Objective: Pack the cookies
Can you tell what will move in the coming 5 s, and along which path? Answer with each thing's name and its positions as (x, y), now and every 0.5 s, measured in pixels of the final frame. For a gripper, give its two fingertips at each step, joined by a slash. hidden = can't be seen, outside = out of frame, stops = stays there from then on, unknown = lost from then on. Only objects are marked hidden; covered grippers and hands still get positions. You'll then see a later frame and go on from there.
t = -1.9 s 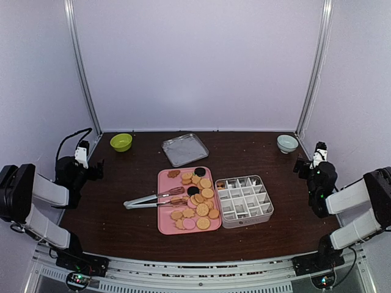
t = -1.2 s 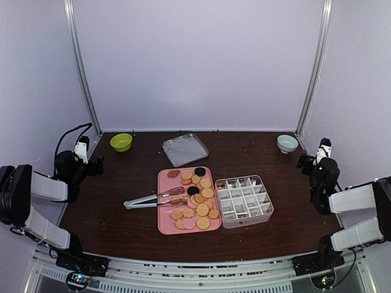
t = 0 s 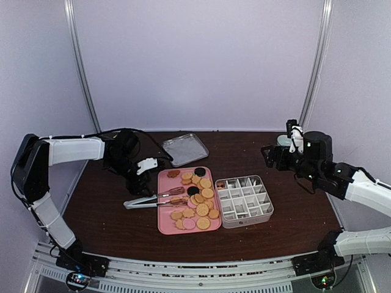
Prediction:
metal tongs with white handle: (155, 200) (155, 200) (155, 200) (157, 195) (163, 155) (171, 127) (173, 128) (171, 127) (185, 148) (184, 175) (174, 183)
robot's left gripper: (150, 182)/(151, 195) (152, 187)/(153, 195) (153, 191)/(153, 198) (153, 195)/(153, 195) (164, 150)/(164, 150) (171, 140)/(171, 140) (174, 139)/(173, 139) (172, 142)/(172, 142) (148, 129)/(141, 140) (145, 148)/(138, 165) (148, 167)/(144, 177)
robot's right gripper: (262, 149)/(282, 150) (256, 162)/(276, 159) (255, 162)/(274, 160) (253, 164)/(270, 161) (247, 151)/(263, 149) (203, 130)/(215, 129) (174, 129)/(181, 129) (173, 124)/(174, 124) (190, 142)/(191, 142) (183, 171)/(184, 170) (172, 174)/(173, 173)

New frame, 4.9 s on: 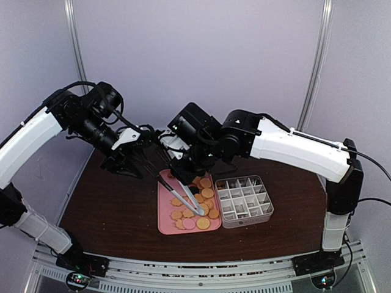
metal tongs with white handle: (175, 181) (174, 186) (174, 181) (176, 124) (187, 106) (190, 101) (188, 95) (187, 89) (186, 89) (187, 92) (187, 96)
robot's left gripper: (148, 165)/(143, 177) (149, 180)/(149, 180) (149, 175)/(149, 175) (146, 114)/(146, 114) (153, 101)/(153, 101) (153, 98)/(153, 98) (153, 94)/(153, 94) (152, 86)/(152, 86) (151, 86)/(151, 86) (148, 91)/(148, 91) (147, 95)/(147, 95)
robot's right gripper: (174, 173)/(174, 172) (172, 179)/(173, 178) (171, 183)/(187, 166) (216, 131)/(231, 129) (212, 110)/(215, 117) (214, 90)/(209, 98) (208, 83)/(203, 91) (208, 80)/(202, 88) (207, 80)/(200, 87) (207, 91)/(198, 96) (224, 84)/(216, 88)

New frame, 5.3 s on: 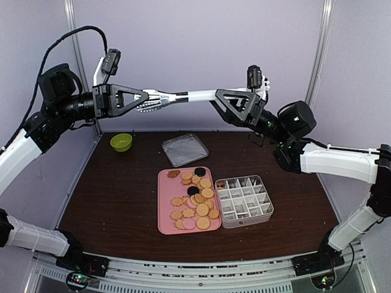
metal tongs with white handle: (188, 98) (188, 97) (189, 98) (194, 113) (203, 142) (192, 159) (179, 170) (176, 177) (174, 179) (171, 181) (171, 182)
robot's left gripper: (148, 95)/(148, 95) (149, 95)/(149, 95) (149, 95)/(149, 95) (144, 105)/(145, 105) (119, 126)/(127, 131) (106, 153)/(116, 159) (105, 157)/(115, 164) stops
robot's right gripper: (217, 92)/(209, 95) (214, 95)/(209, 97) (216, 92)/(212, 93) (215, 102)/(215, 103) (211, 135)/(215, 134) (191, 163)/(196, 160) (175, 172)/(180, 168) (173, 180)/(180, 173) (172, 181)/(180, 174) (168, 181)/(176, 174) (169, 179)/(178, 171)

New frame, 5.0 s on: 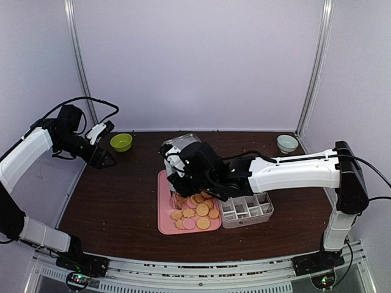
metal tongs with white handle: (171, 183) (167, 184) (148, 196) (149, 198) (149, 198) (149, 198) (153, 183) (161, 151) (164, 147) (166, 154) (169, 174)
robot's left gripper: (106, 156)/(116, 163) (107, 156)/(116, 163) (126, 163)/(132, 169) (137, 181)/(140, 192) (152, 189)/(153, 196) (155, 193)/(155, 193) (156, 183)/(156, 183) (165, 143)/(165, 143) (168, 144)/(168, 144) (168, 147)/(167, 150) (150, 154)/(143, 169)
robot's right gripper: (169, 179)/(178, 171) (166, 182)/(172, 176) (166, 177)/(168, 175) (191, 173)/(208, 164) (217, 178)/(232, 172) (221, 175)/(233, 170) (218, 171)/(233, 166) (193, 133)/(206, 132) (173, 134)/(180, 134) (173, 135)/(174, 135) (183, 159)/(183, 158)

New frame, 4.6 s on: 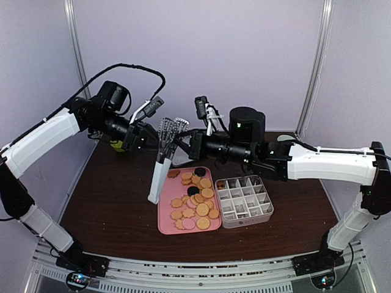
metal tongs with white handle: (166, 156) (169, 176) (171, 194) (169, 190) (170, 187) (175, 183) (177, 184) (179, 194) (177, 198) (184, 178) (188, 135)
robot's left gripper: (167, 147)/(165, 151) (149, 157)/(143, 170) (153, 170)/(149, 177) (151, 177)/(151, 177) (153, 172)/(153, 172) (155, 162)/(150, 171) (150, 172)/(144, 183) (147, 181)/(144, 188) (146, 191)/(145, 193) (153, 179)/(153, 179) (162, 149)/(162, 149)
robot's right gripper: (174, 137)/(174, 137) (180, 162)/(181, 162) (167, 172)/(168, 172) (156, 175)/(165, 168) (168, 187)/(175, 182) (176, 184)/(177, 183) (184, 194)/(185, 193) (180, 195)/(181, 194) (177, 197)/(177, 196) (191, 162)/(212, 151) (210, 138)/(223, 139)

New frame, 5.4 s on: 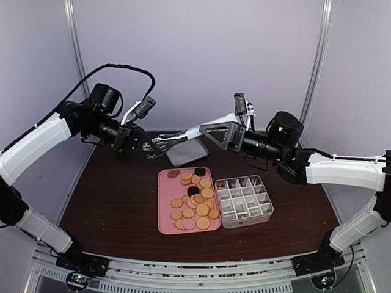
metal tongs with white handle: (188, 135) (188, 136) (188, 136) (188, 139) (191, 150) (193, 164) (189, 171) (184, 178) (180, 183) (177, 185) (175, 186)
robot's left gripper: (159, 151)/(159, 151) (157, 154)/(157, 154) (156, 154)/(156, 154) (157, 154)/(157, 154) (156, 149)/(155, 160) (120, 149)/(128, 161) (110, 160)/(121, 173) stops
robot's right gripper: (201, 127)/(205, 129) (207, 131)/(207, 132) (207, 129)/(206, 130) (206, 130)/(206, 130) (208, 138)/(209, 138) (205, 163)/(209, 160) (185, 172)/(190, 168) (178, 178)/(185, 172) (176, 182)/(183, 175) (173, 184)/(181, 177) (174, 185)/(180, 179)

